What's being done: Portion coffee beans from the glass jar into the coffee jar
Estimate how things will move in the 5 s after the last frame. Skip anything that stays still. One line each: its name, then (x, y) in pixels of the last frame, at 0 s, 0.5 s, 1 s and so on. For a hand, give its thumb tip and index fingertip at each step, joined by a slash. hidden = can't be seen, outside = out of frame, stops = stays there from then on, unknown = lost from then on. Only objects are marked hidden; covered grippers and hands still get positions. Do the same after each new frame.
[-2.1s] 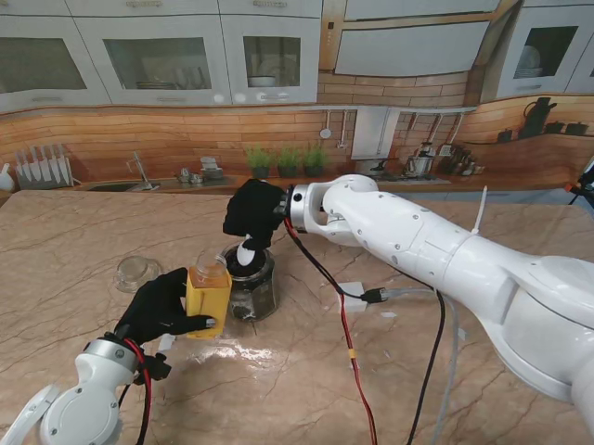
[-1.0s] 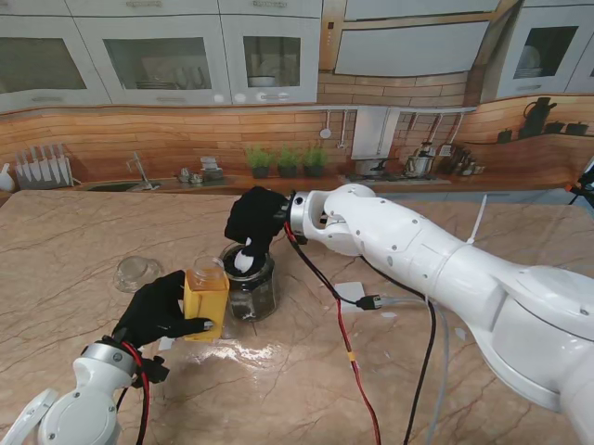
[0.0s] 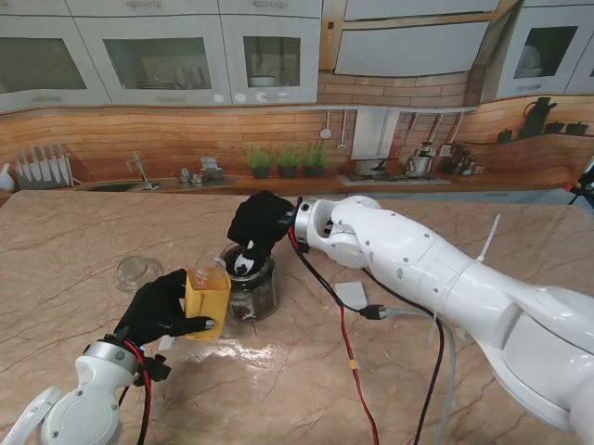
yellow coffee jar: (207, 299) (206, 299) (204, 299) (208, 300) (217, 300) (221, 301) (227, 301) (233, 300) (238, 298) stops
white plastic spoon: (251, 248) (250, 246) (245, 248) (250, 246) (260, 237) (265, 229) (267, 228) (268, 233) (268, 236) (262, 236) (255, 235)
left hand: (213, 323)/(188, 272) (212, 324)/(187, 273) (210, 324)/(184, 273) (214, 324)/(189, 274) (222, 325)/(197, 274) (226, 326)/(202, 274) (231, 325)/(209, 274) (237, 324)/(215, 272) (241, 323)/(220, 271) stops
right hand: (243, 255)/(230, 237) (242, 253)/(228, 237) (236, 255)/(225, 237) (240, 253)/(232, 234) (250, 245)/(244, 224) (255, 236)/(249, 214) (257, 235)/(251, 212) (258, 242)/(249, 218) (257, 247)/(246, 224) (254, 248)/(239, 228) (248, 249)/(231, 230)

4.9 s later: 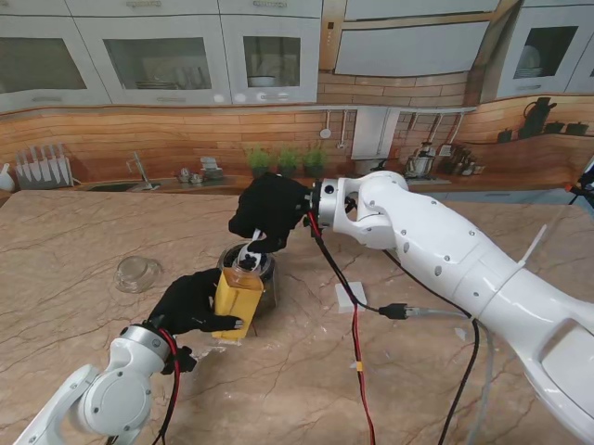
yellow coffee jar: (239, 299) (239, 296) (239, 296) (238, 294) (238, 295) (237, 295) (236, 295) (234, 294) (226, 294) (221, 296) (217, 298)
white plastic spoon: (256, 235) (252, 239) (248, 233) (249, 233) (252, 230) (255, 225) (259, 219) (263, 214) (271, 221) (267, 223) (257, 227)
left hand: (241, 324)/(222, 272) (246, 319)/(223, 269) (246, 319)/(223, 269) (244, 318)/(221, 267) (244, 319)/(222, 268) (243, 319)/(221, 268) (242, 318)/(219, 268) (241, 318)/(217, 267) (234, 318)/(210, 266) (228, 320)/(203, 268) (224, 322)/(199, 270)
right hand: (249, 248)/(232, 229) (244, 254)/(226, 236) (240, 247)/(220, 232) (243, 247)/(221, 233) (245, 245)/(224, 230) (248, 239)/(228, 224) (251, 233)/(232, 216) (255, 227)/(237, 208) (263, 233)/(246, 214) (260, 233)/(243, 216) (251, 237)/(233, 222)

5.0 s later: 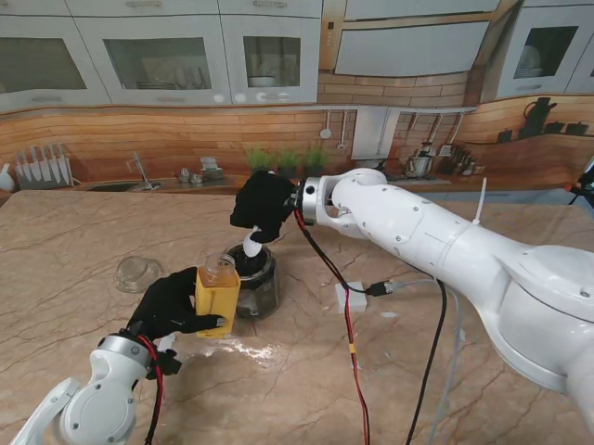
yellow coffee jar: (217, 298) (217, 301) (215, 306) (215, 305) (214, 305) (215, 305) (218, 306) (226, 306) (233, 306) (237, 304) (239, 303)
white plastic spoon: (257, 227) (255, 232) (251, 239) (249, 245) (249, 246) (247, 245) (253, 239) (265, 231) (268, 229) (267, 236) (263, 240)
left hand: (224, 322)/(199, 270) (225, 325)/(200, 273) (223, 331)/(198, 279) (222, 330)/(196, 278) (222, 330)/(196, 279) (222, 330)/(196, 279) (226, 330)/(200, 278) (232, 330)/(208, 279) (238, 329)/(215, 278) (242, 328)/(220, 276) (244, 327)/(222, 275)
right hand: (251, 237)/(233, 222) (250, 242)/(230, 227) (245, 248)/(226, 232) (243, 255)/(226, 238) (242, 255)/(227, 236) (238, 252)/(226, 232) (243, 247)/(233, 225) (255, 239)/(246, 215) (258, 239)/(247, 215) (257, 247)/(244, 222) (254, 253)/(238, 230)

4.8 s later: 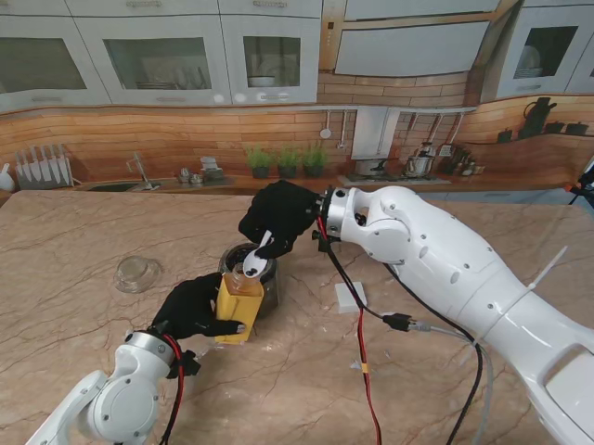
white plastic spoon: (265, 241) (257, 239) (251, 241) (248, 240) (246, 239) (246, 236) (249, 228) (262, 222) (295, 223) (329, 241) (345, 278)
left hand: (244, 327)/(222, 275) (243, 327)/(222, 275) (240, 326)/(219, 273) (240, 325)/(218, 272) stops
right hand: (256, 253)/(241, 230) (250, 252)/(232, 231) (243, 256)/(223, 239) (242, 253)/(221, 238) (240, 251)/(219, 238) (239, 249)/(217, 236) (241, 241)/(220, 223) (252, 235)/(235, 212) (282, 235)/(272, 208) (315, 252)/(310, 224) (330, 286)/(328, 260)

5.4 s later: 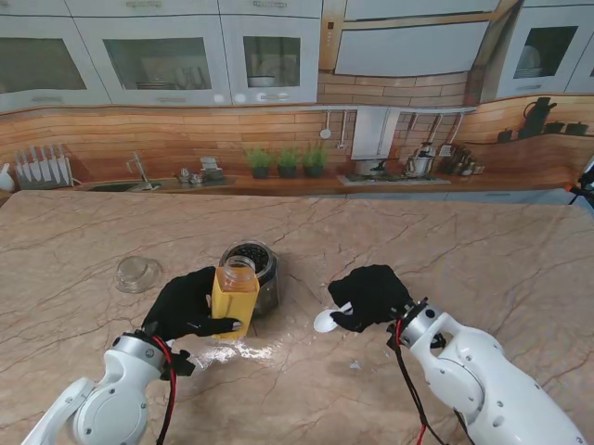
white plastic spoon: (348, 307) (346, 342) (347, 353) (349, 351) (351, 348) stops
left hand: (240, 325)/(217, 269) (240, 325)/(217, 270) (239, 325)/(216, 269) (240, 324)/(216, 268) (240, 324)/(216, 268) (238, 324)/(215, 267) (238, 324)/(214, 267) (239, 328)/(215, 271) (238, 334)/(215, 275) stops
right hand: (331, 315)/(331, 289) (330, 350)/(331, 326) (330, 364)/(335, 343) (329, 371)/(334, 346) (329, 374)/(329, 346) (329, 377)/(324, 347) (329, 379)/(322, 346) (343, 350)/(325, 311) (353, 328)/(331, 291) (354, 313)/(333, 279) (351, 308)/(333, 275)

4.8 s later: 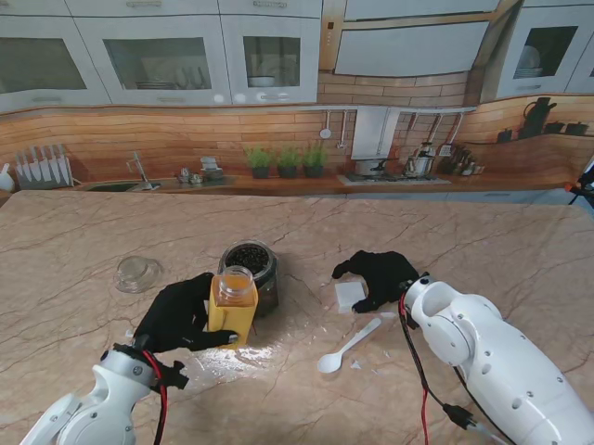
yellow coffee jar: (232, 308) (232, 305) (231, 304) (237, 306) (245, 311) (258, 315) (266, 316) (268, 315) stops
white square lid: (351, 297) (349, 293) (347, 288) (352, 291) (339, 273) (314, 264) (293, 271) (288, 278) (282, 286) stops
left hand: (237, 337)/(214, 275) (236, 334)/(214, 272) (236, 334)/(213, 272) (242, 335)/(220, 274) (248, 339)/(227, 277) (260, 344)/(242, 283) (267, 345)/(251, 286) (269, 343)/(253, 284) (270, 341)/(254, 282) stops
right hand: (354, 308)/(334, 275) (350, 306)/(332, 275) (355, 301)/(334, 274) (359, 306)/(339, 276) (346, 291)/(323, 257) (322, 284)/(293, 247) (304, 293)/(270, 255) (300, 300)/(264, 260) (296, 307)/(259, 265) (295, 307)/(256, 266) (293, 308)/(254, 267)

